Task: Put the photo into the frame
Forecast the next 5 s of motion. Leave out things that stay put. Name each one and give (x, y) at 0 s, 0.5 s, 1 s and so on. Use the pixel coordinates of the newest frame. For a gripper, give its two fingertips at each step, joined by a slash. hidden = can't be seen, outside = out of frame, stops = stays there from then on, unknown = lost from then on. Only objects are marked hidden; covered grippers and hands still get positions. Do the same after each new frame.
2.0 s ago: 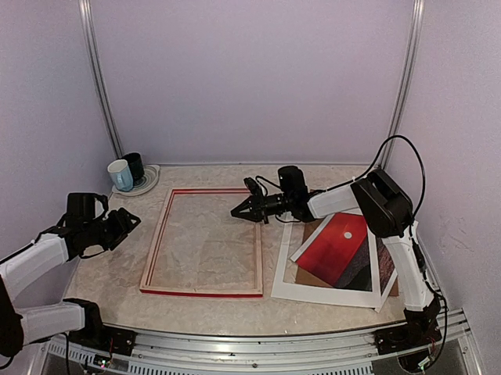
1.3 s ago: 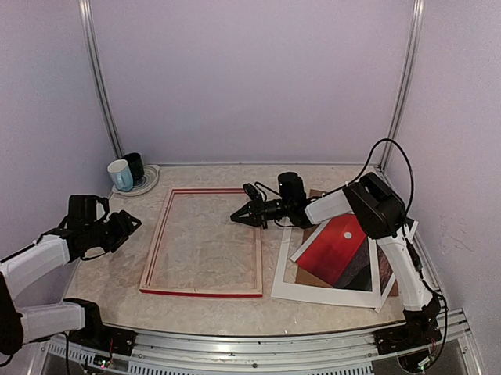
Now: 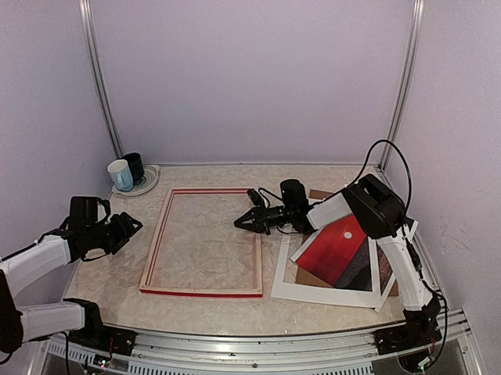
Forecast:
robot's left gripper: (128, 237)/(141, 224) (130, 238)/(143, 225) (135, 247)/(148, 234) (134, 249)/(144, 235) (136, 249)/(145, 236) (143, 250)/(151, 239) (144, 250)/(151, 241) (147, 250)/(152, 244) (150, 247)/(153, 244) stops
robot's right gripper: (237, 224)/(237, 224) (237, 225)/(237, 226) (236, 220)/(236, 220) (234, 211)/(234, 211) (235, 223)/(235, 223) (236, 223)/(236, 223) (236, 225)/(237, 226) stops

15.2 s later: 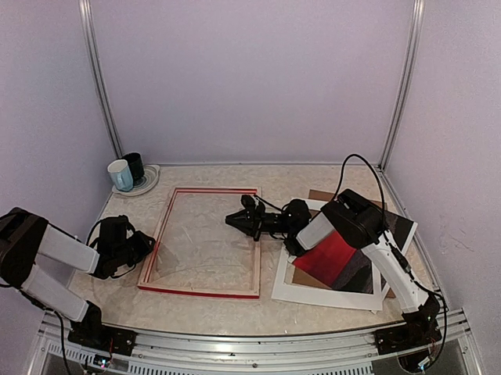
robot's right gripper: (227, 221)/(227, 223) (228, 223)/(228, 225) (229, 225)/(229, 228) (228, 226)/(227, 230) (226, 228)/(227, 233) (227, 231)/(230, 236) (230, 234)/(233, 239) (231, 234)/(235, 240) (231, 236)/(237, 240) (228, 233)/(234, 238) (230, 237)/(238, 241)

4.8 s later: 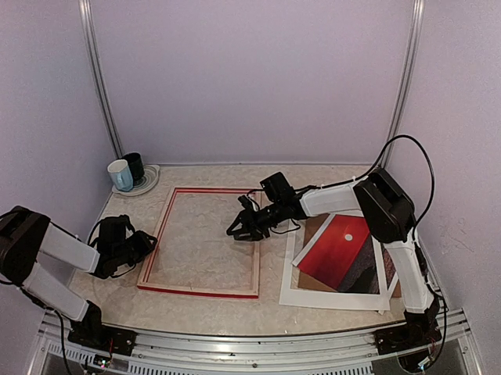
red wooden picture frame: (207, 239) (207, 239) (208, 239) (211, 239) (211, 239) (211, 239) (213, 239) (217, 239) stops
clear plastic sheet: (207, 239) (207, 239) (208, 239) (211, 239) (211, 239) (211, 239) (213, 239) (217, 239) stops
robot's left gripper: (150, 245)/(156, 240) (150, 245)/(156, 240) (150, 245)/(156, 240) (150, 245)/(156, 240) (150, 245)/(156, 240) (152, 245)/(158, 239) (156, 246)/(162, 240) (161, 248)/(166, 243) (162, 246)/(168, 241) (156, 235)/(165, 231) (166, 218)/(176, 215)
robot's right gripper: (228, 234)/(234, 238) (230, 237)/(239, 241) (237, 237)/(248, 241) (249, 234)/(262, 236) (255, 234)/(268, 235) (245, 216)/(259, 216) (260, 217)/(275, 216) (261, 210)/(275, 210) (262, 214)/(275, 214) (261, 212)/(276, 212) (273, 212)/(288, 212)

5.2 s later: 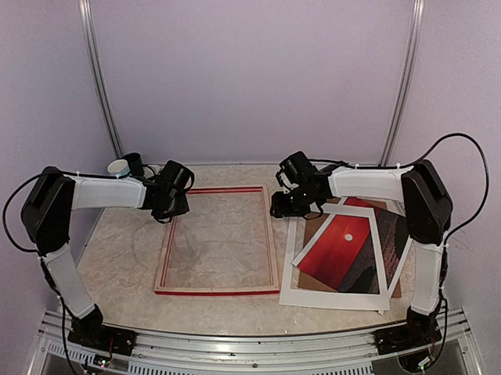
robot's left gripper: (168, 208)/(178, 206) (165, 206)/(175, 204) (169, 206)/(178, 205) (165, 202)/(175, 202) (167, 201)/(176, 200) (167, 200)/(177, 199) (166, 202)/(178, 201) (166, 199)/(179, 198) (163, 200)/(178, 199) (158, 209)/(173, 208) (158, 220)/(174, 219)
robot's right gripper: (272, 213)/(285, 212) (270, 223)/(279, 223) (268, 224)/(277, 224) (268, 224)/(276, 223) stops

